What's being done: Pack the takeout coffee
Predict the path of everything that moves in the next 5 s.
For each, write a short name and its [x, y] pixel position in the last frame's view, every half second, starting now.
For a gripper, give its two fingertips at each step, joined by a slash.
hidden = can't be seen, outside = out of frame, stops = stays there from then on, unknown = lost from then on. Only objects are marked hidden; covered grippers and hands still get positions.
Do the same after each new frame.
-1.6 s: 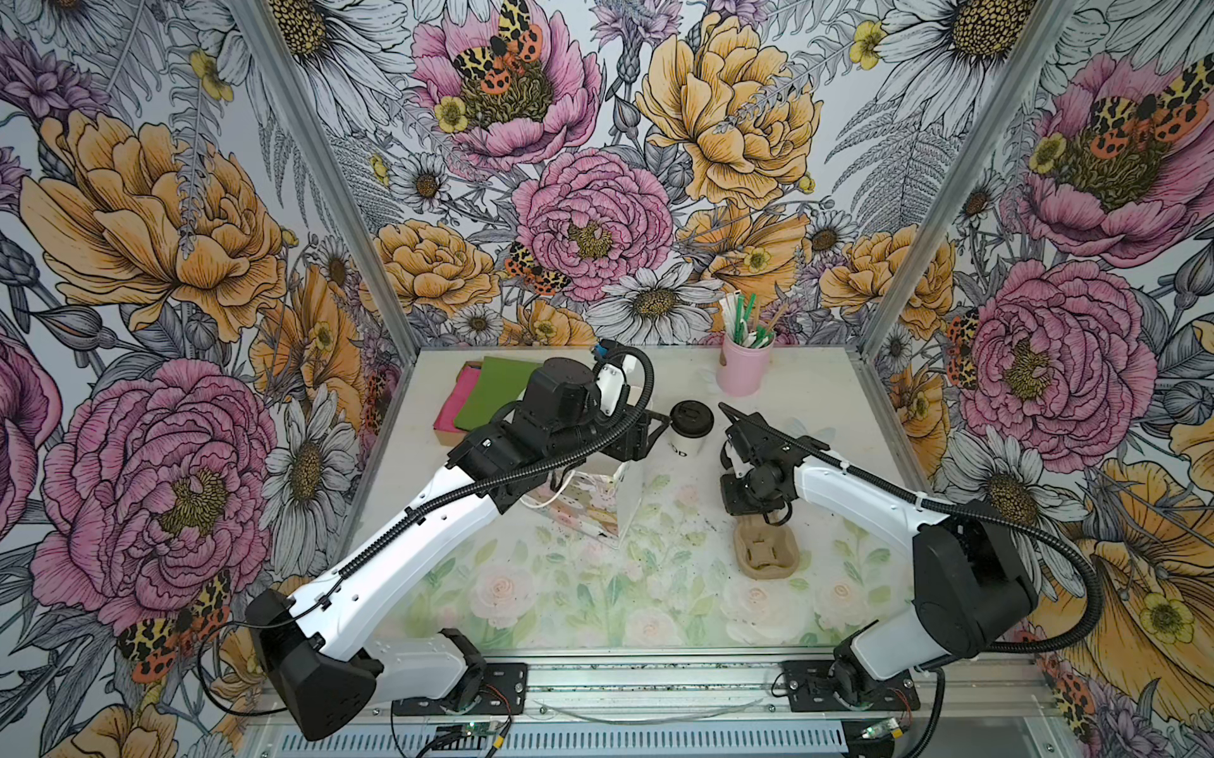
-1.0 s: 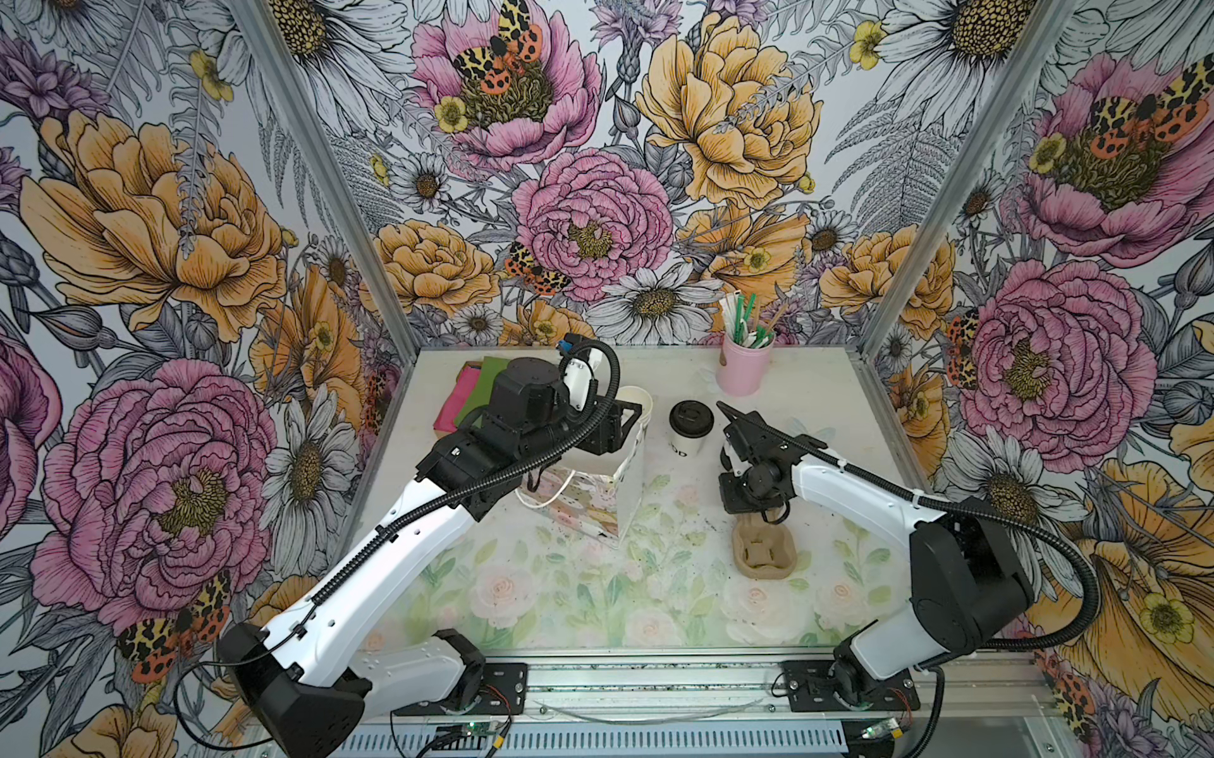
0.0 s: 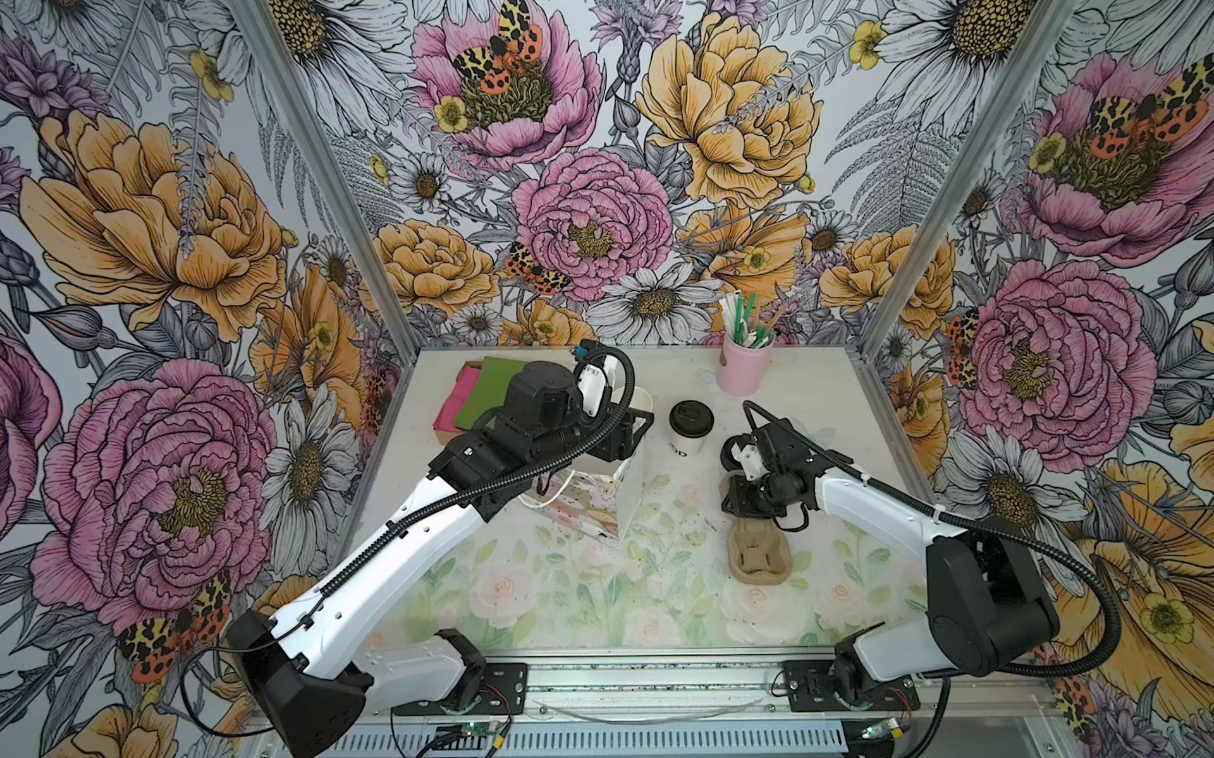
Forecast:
robot's left gripper: [619, 408]/[652, 418] [627, 410]/[660, 421] [669, 426]/[701, 440] [707, 459]/[736, 474] [704, 478]/[732, 493] [719, 494]/[745, 507] [753, 489]/[775, 501] [772, 504]/[790, 519] [767, 506]/[781, 522] [772, 511]/[774, 513] [769, 500]/[770, 501]
robot's right gripper: [722, 508]/[731, 509] [724, 506]/[730, 507] [727, 505]/[732, 506] [727, 507]/[741, 510] [750, 488]/[775, 492] [781, 504]/[803, 510] [799, 499]/[814, 508] [817, 504]/[831, 517] [816, 505]/[833, 523] [813, 505]/[830, 523] [803, 506]/[820, 525]

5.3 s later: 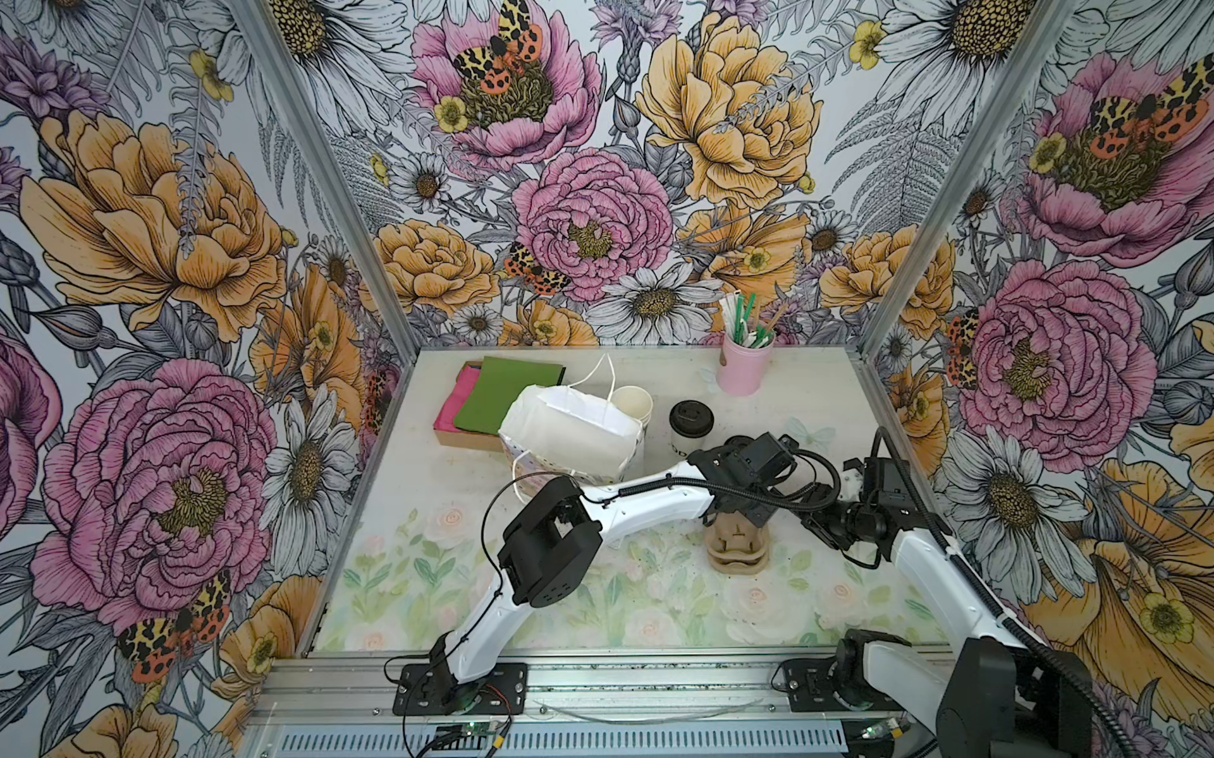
brown pulp cup carrier: [742, 517] [737, 512] [736, 508] [734, 504] [734, 499] [734, 493] [731, 488] [725, 484] stops
brown pulp cup carrier: [742, 525] [740, 521] [740, 519] [740, 521] [742, 519] [745, 516] [746, 509] [749, 508] [751, 508] [756, 505] [761, 502]
robot's left gripper: [763, 496]/[764, 497] [760, 489]/[761, 490] [760, 489]/[761, 489] [759, 485]/[761, 485] [760, 478]/[761, 479] [763, 466]/[764, 467] [758, 464]/[760, 465] [753, 460]/[755, 461] [750, 461]/[752, 462] [746, 456]/[748, 457] [745, 450]/[747, 452]
robot's right gripper: [783, 501]/[802, 521] [768, 497]/[786, 516] [763, 493]/[780, 511] [765, 504]/[784, 523] [766, 503]/[786, 522] [768, 489]/[789, 506] [770, 491]/[792, 508] [778, 494]/[802, 512] [782, 478]/[811, 498] [780, 489]/[800, 503] [786, 475]/[798, 480]

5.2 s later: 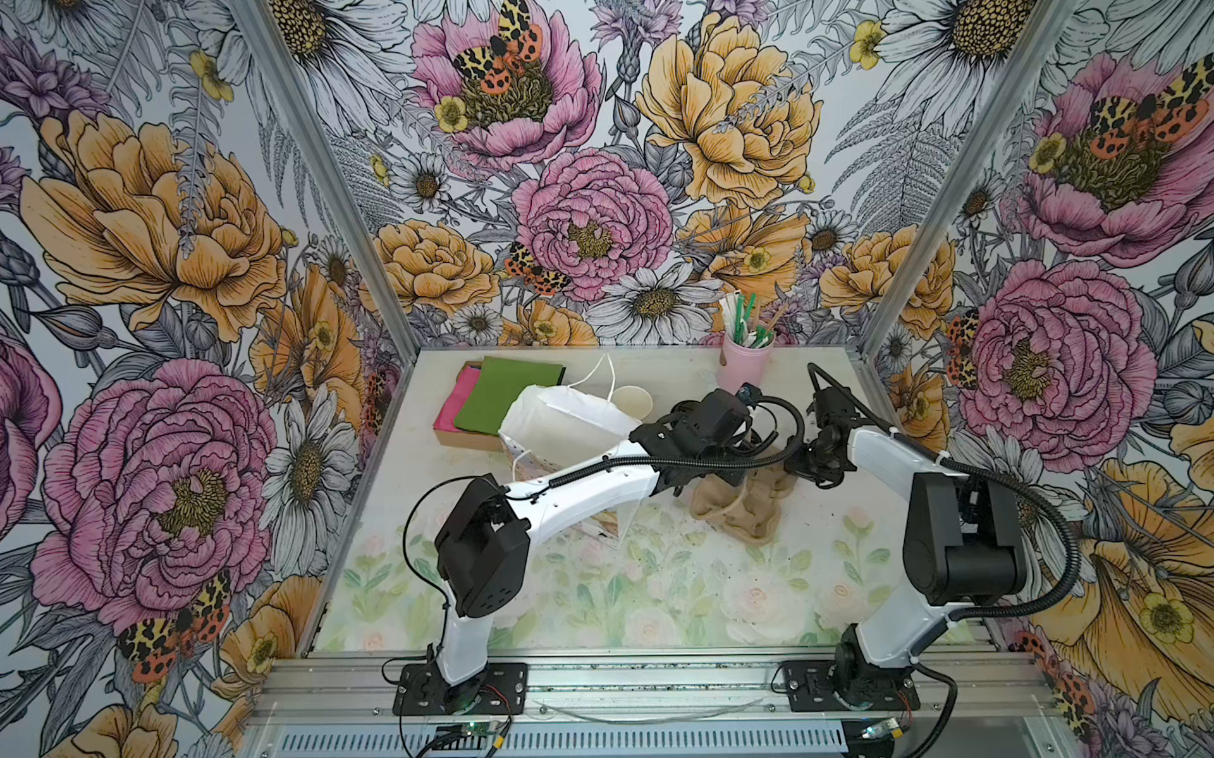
brown pulp cup carrier: [717, 478] [715, 478] [717, 478] [721, 487] [721, 508] stops
brown pulp cup carrier: [763, 500] [776, 493] [795, 487] stops
robot's left gripper: [744, 449]/[746, 451] [744, 449]/[746, 450] [742, 448]/[745, 449] [740, 456]/[743, 458] [738, 485]/[741, 487] [738, 458]/[761, 472] [644, 353]/[691, 372] [496, 359]/[549, 362] [474, 382]/[523, 380] stops
robot's right gripper: [786, 468]/[797, 472] [795, 458]/[803, 458] [807, 452]/[820, 448] [809, 422]/[849, 417] [836, 396]/[881, 406] [821, 395]/[869, 412] [747, 437]/[792, 445] [715, 482]/[753, 483] [718, 496]/[744, 498] stops

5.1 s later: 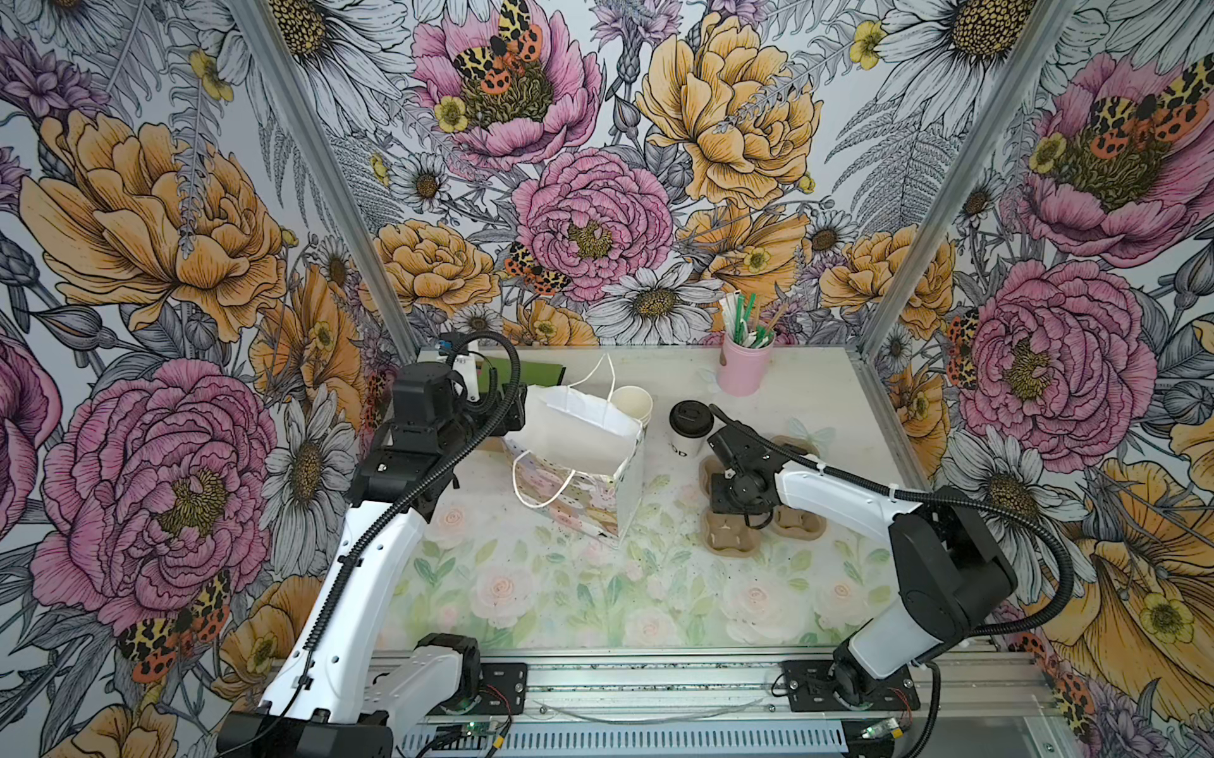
brown pulp cup carrier: [728, 502] [728, 502] [730, 493] [736, 463] [730, 436] [689, 427] [649, 418] [609, 413] [595, 420] [592, 441] [597, 449]
robot's left gripper: [476, 390]/[524, 388] [476, 391]/[525, 389] [477, 391]/[525, 389] [487, 387]/[525, 389] [507, 405]/[527, 405] [522, 405]/[523, 405] [534, 390]/[535, 391] [544, 392]/[545, 392] stops
robot's right gripper: [714, 502]/[736, 503] [716, 503]/[731, 504] [720, 489]/[735, 490] [731, 455]/[748, 453] [719, 434]/[735, 430] [698, 417]/[713, 411] [646, 414]/[660, 403] [599, 418]/[612, 406] [588, 420]/[601, 408] [592, 444]/[604, 432] [592, 453]/[604, 442]

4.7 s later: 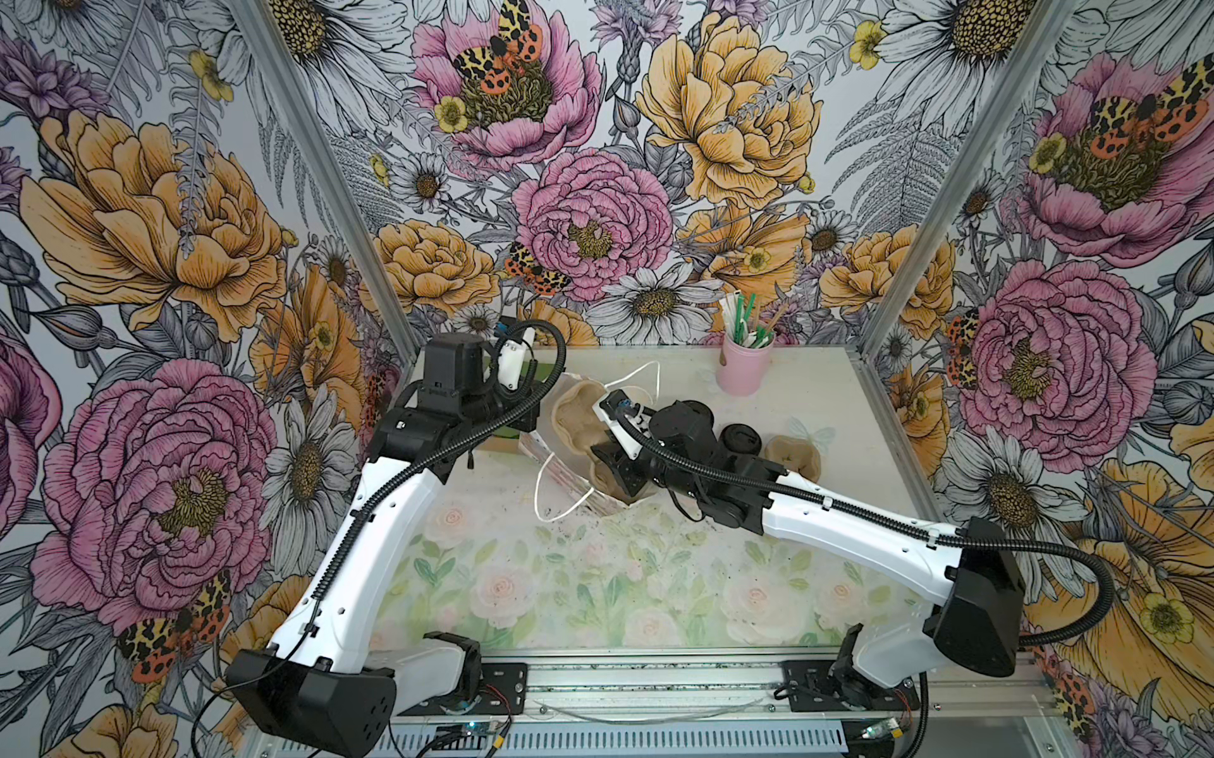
brown pulp cup carrier: [594, 443] [599, 453] [604, 460] [605, 466] [603, 470] [602, 470] [601, 470] [601, 472] [603, 477] stops
robot's left gripper: [545, 388]/[545, 388] [561, 391]/[561, 391] [567, 391]/[568, 392] [568, 392]/[568, 392] [568, 392]/[568, 393] [567, 393]/[567, 393] [565, 395]/[566, 395] [565, 395]/[566, 395] [564, 396]/[565, 396] stops
robot's right gripper: [595, 447]/[607, 435] [590, 456]/[601, 444] [584, 458]/[596, 447] [576, 462]/[587, 451] [576, 465]/[586, 454] [570, 461]/[581, 451] [569, 463]/[581, 451] [576, 470]/[592, 454] [573, 467]/[597, 443] [575, 471]/[605, 441] [563, 470]/[599, 436]

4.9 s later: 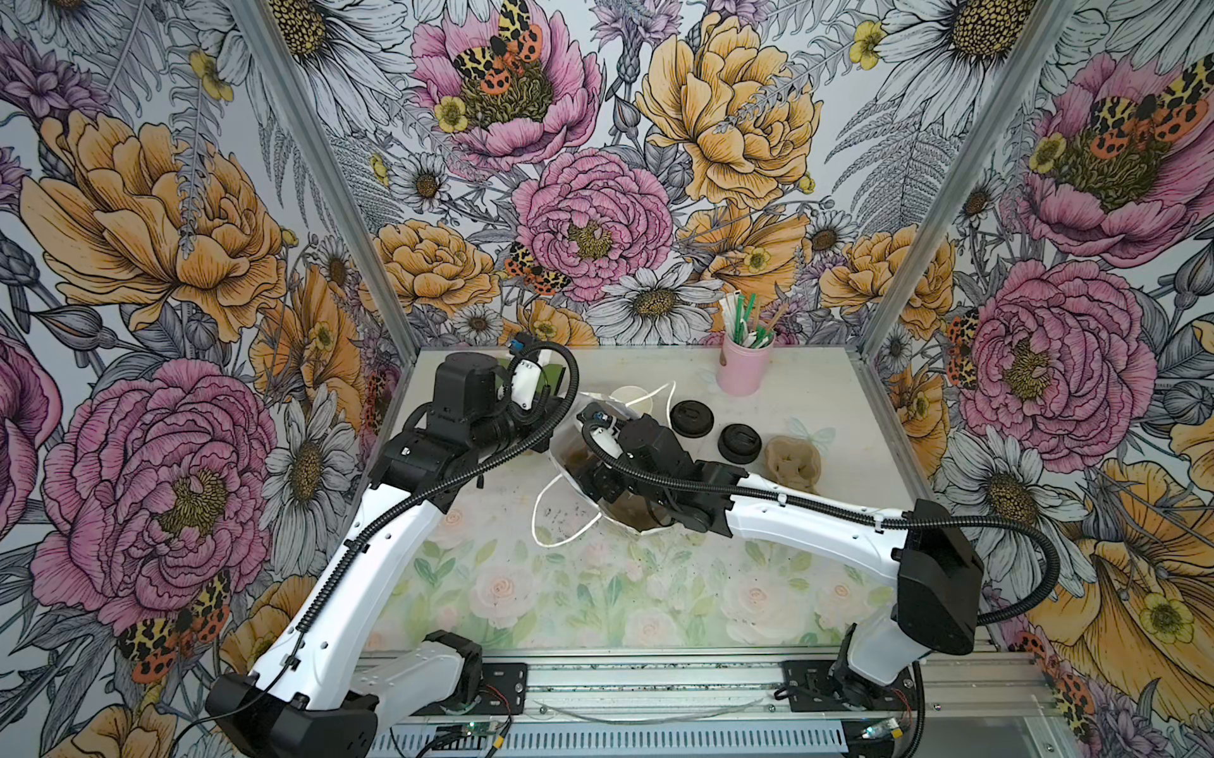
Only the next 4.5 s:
patterned paper gift bag: [609, 462] [613, 474] [616, 481] [610, 484] [604, 486] [599, 472] [583, 453] [561, 453] [548, 459] [548, 459]
robot's left gripper: [561, 402]/[561, 402] [559, 410]/[560, 411] [567, 413]/[567, 414] [567, 413]/[567, 413] [564, 414]/[565, 414] [546, 407]/[546, 407] [524, 404]/[525, 404] [495, 413]/[505, 407] [454, 408]/[481, 400] [465, 428]/[488, 422]
robot's right gripper: [566, 468]/[602, 433] [552, 470]/[588, 434] [553, 461]/[576, 441] [553, 457]/[569, 444] [557, 474]/[584, 446] [585, 450]/[625, 415] [642, 386]/[692, 364] [656, 368]/[707, 352] [666, 374]/[719, 359] [680, 391]/[730, 378]

